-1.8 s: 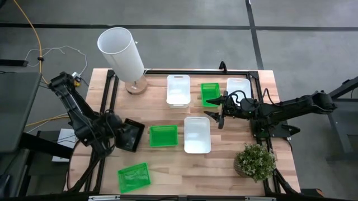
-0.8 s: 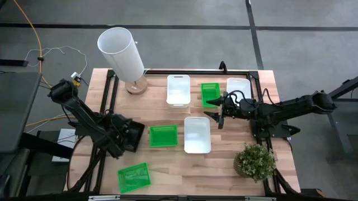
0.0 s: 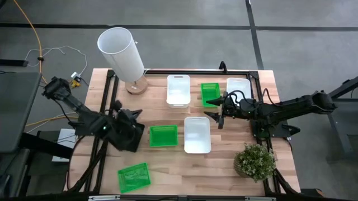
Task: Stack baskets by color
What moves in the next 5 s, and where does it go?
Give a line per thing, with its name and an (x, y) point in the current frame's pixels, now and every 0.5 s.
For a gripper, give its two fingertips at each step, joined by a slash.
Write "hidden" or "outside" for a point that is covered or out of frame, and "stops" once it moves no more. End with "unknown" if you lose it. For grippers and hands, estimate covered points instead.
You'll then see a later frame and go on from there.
white plastic basket: (178, 91) (178, 91) (178, 91) (178, 91) (178, 91) (178, 91) (179, 92) (180, 93) (184, 91) (202, 93) (216, 91)
robot's left gripper: (142, 110)/(142, 110) (163, 106)/(163, 106) (151, 107)/(151, 107) stops
robot's right gripper: (204, 111)/(206, 102) (204, 110)/(206, 100) (204, 107)/(206, 98) (203, 101)/(208, 95) (187, 93)/(195, 89) (185, 90)/(194, 87) (189, 91)/(193, 90) (191, 91)/(191, 91) (193, 87)/(193, 87) (215, 89)/(215, 89) (224, 86)/(224, 86)

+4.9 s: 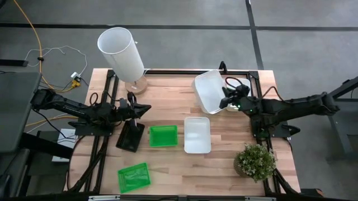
white plastic basket: (211, 92) (235, 85) (236, 88) (237, 90) (237, 92) stops
robot's right gripper: (223, 87)/(223, 87) (248, 84)/(248, 84) (254, 89)/(254, 89) (250, 91)/(250, 91) (249, 90)/(249, 90) (245, 84)/(253, 84) (210, 99)/(213, 93) (205, 109)/(207, 101) (205, 109)/(207, 101) (205, 115)/(205, 109) (202, 120)/(204, 115)

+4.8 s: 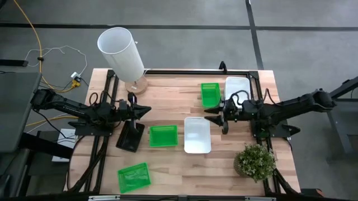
white plastic basket: (197, 135) (197, 135) (197, 135) (197, 135) (197, 135) (199, 133) (201, 130) (203, 126) (204, 123) (203, 122) (208, 111)
robot's left gripper: (151, 108)/(151, 108) (151, 108)/(151, 108) (152, 112)/(152, 112) (145, 115)/(145, 115) (145, 116)/(145, 116) (145, 115)/(145, 115) (145, 115)/(145, 115) (145, 115)/(145, 115) (144, 114)/(144, 114) (141, 112)/(141, 112) (146, 112)/(146, 112)
robot's right gripper: (204, 117)/(204, 111) (207, 121)/(211, 117) (210, 128)/(214, 124) (208, 128)/(213, 125) (206, 127)/(211, 124) (209, 125)/(210, 125) (214, 117)/(214, 117) (217, 108)/(217, 108) (208, 104)/(208, 104) stops

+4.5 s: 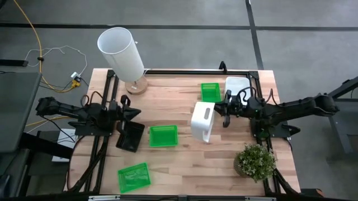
white plastic basket: (203, 122) (208, 111) (213, 99) (218, 88) (230, 87) (239, 88) (240, 91) stops
robot's left gripper: (141, 111)/(141, 111) (147, 113)/(147, 113) (147, 114)/(147, 114) stops
robot's right gripper: (209, 105)/(209, 105) (208, 105)/(208, 105) (208, 105)/(208, 105) (228, 72)/(228, 72) (249, 73)/(249, 73) (249, 75)/(249, 75) (252, 83)/(252, 83) (250, 84)/(250, 84) (244, 78)/(250, 78) (234, 93)/(241, 91) (225, 109)/(231, 105)

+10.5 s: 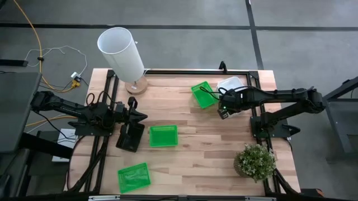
robot's left gripper: (147, 116)/(147, 116) (147, 117)/(147, 117) (148, 117)/(148, 117) (147, 116)/(147, 116) (147, 115)/(147, 115) (147, 115)/(147, 115) (156, 137)/(153, 143) (154, 160)/(148, 170) (150, 160)/(144, 171) (151, 165)/(145, 175) (149, 171)/(144, 179)
robot's right gripper: (229, 108)/(231, 107) (227, 106)/(233, 100) (207, 119)/(211, 111) (199, 111)/(201, 102) (199, 110)/(201, 102) (199, 112)/(200, 103) (199, 113)/(200, 104) (200, 111)/(200, 110) (216, 109)/(216, 109) (221, 112)/(221, 112) (221, 112)/(221, 112)

